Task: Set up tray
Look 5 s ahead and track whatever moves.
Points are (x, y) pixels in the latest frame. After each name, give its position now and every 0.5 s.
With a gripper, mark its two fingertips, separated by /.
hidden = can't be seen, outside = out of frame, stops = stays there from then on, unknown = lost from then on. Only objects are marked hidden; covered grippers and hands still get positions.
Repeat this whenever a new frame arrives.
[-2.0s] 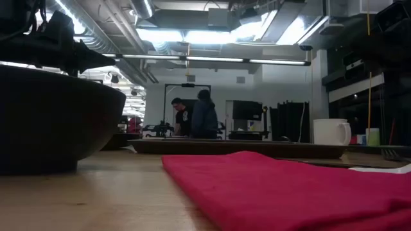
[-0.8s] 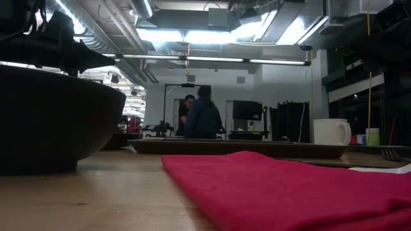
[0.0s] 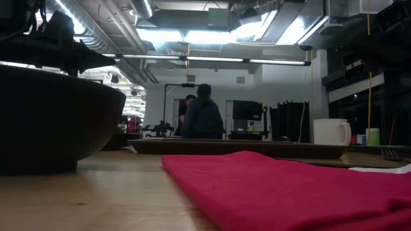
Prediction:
robot's left gripper: (115, 63)/(115, 63) (115, 63)/(115, 63) (115, 63)/(115, 63) (115, 63)/(115, 63) (115, 63)/(115, 63) (115, 63)/(115, 63) (115, 58)/(115, 57) (117, 47)/(117, 47) (128, 52)/(128, 52) (139, 57)/(139, 57) (148, 66)/(148, 66)
robot's right gripper: (356, 42)/(353, 44) (356, 42)/(353, 44) (356, 42)/(353, 44) (356, 42)/(353, 44) (356, 42)/(353, 44) (332, 46)/(330, 48) (326, 47)/(325, 48) (321, 46)/(321, 46) (308, 55)/(308, 55) (304, 45)/(305, 45) (298, 52)/(298, 52)

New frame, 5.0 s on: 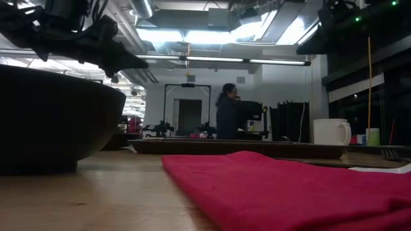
robot's left gripper: (148, 66)/(148, 66) (158, 75)/(158, 75) (166, 75)/(166, 75) (163, 77)/(164, 77) (164, 75)/(164, 75) (164, 76)/(164, 76) (161, 83)/(161, 83) stops
robot's right gripper: (298, 52)/(298, 52) (308, 60)/(309, 60) (315, 76)/(316, 76) (324, 79)/(325, 79) (334, 82)/(336, 83) (329, 86)/(336, 86) (340, 104)/(348, 103) (339, 117)/(347, 117) (333, 123)/(341, 123) (335, 123)/(344, 123) (335, 126)/(344, 126)

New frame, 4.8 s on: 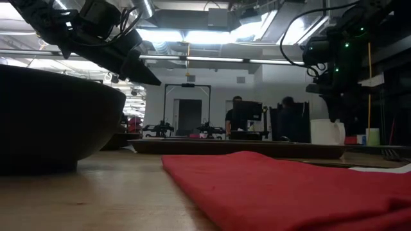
white mug: (327, 135) (327, 135) (327, 135) (327, 135) (327, 135) (327, 135) (327, 135) (322, 131) (318, 127) (314, 123) (311, 118)
robot's right gripper: (334, 123)/(343, 123) (332, 126)/(342, 127) (334, 126)/(343, 126) (333, 126)/(342, 126) (333, 127)/(342, 127) (333, 133)/(342, 133) (333, 133)/(341, 133) (335, 133)/(340, 133) (328, 120)/(333, 120) (324, 106)/(326, 106) (317, 104)/(319, 104)

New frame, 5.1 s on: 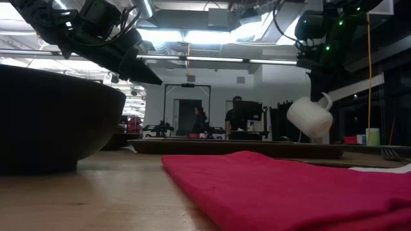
white mug: (310, 117) (282, 104) (254, 91) (230, 81) (210, 77) (204, 76) (202, 75) (200, 75) (195, 76) (189, 78) (186, 84)
robot's left gripper: (162, 83)/(162, 83) (164, 80)/(164, 80) (167, 74)/(168, 73) (168, 62)/(167, 61) (177, 63)/(175, 64) (189, 59)/(186, 60) (189, 63)/(186, 65) (189, 62)/(188, 62) (189, 61)/(189, 61) (182, 60)/(182, 60) (173, 71)/(173, 71)
robot's right gripper: (314, 101)/(316, 101) (299, 75)/(301, 76) (272, 69)/(273, 71) (234, 69)/(235, 70) (222, 63)/(222, 64) (217, 66)/(217, 67) (216, 63)/(216, 64) (216, 62)/(215, 63) (216, 61)/(215, 63) (218, 51)/(218, 53) (228, 55)/(228, 56)

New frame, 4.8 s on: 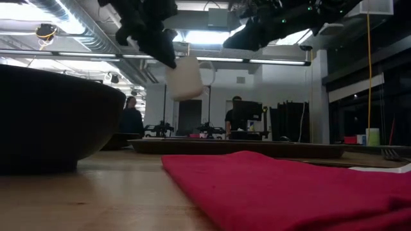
white mug: (186, 78) (186, 93) (185, 108) (184, 119) (183, 123) (184, 126) (183, 128) stops
robot's left gripper: (175, 67)/(175, 67) (172, 78)/(172, 78) (178, 99)/(178, 99) (177, 110)/(177, 110) (177, 113)/(177, 113) (178, 118)/(177, 118) (177, 118)/(177, 118) (177, 118)/(177, 118) (179, 117)/(178, 118) stops
robot's right gripper: (224, 42)/(224, 44) (230, 60)/(230, 60) (231, 62)/(231, 62) (232, 65)/(232, 66) (231, 61)/(231, 61) stops

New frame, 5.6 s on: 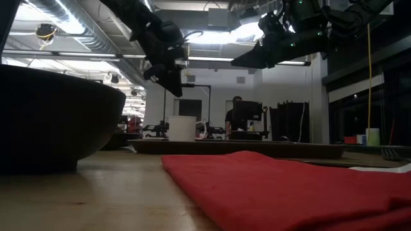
robot's left gripper: (181, 96)/(179, 96) (181, 78)/(180, 78) (183, 76)/(183, 76) (167, 69)/(167, 69) (125, 81)/(125, 81) (104, 91)/(104, 91) (90, 111)/(91, 111) (84, 130)/(83, 133) (81, 136)/(80, 140) (81, 140)/(80, 142) (82, 139)/(82, 139)

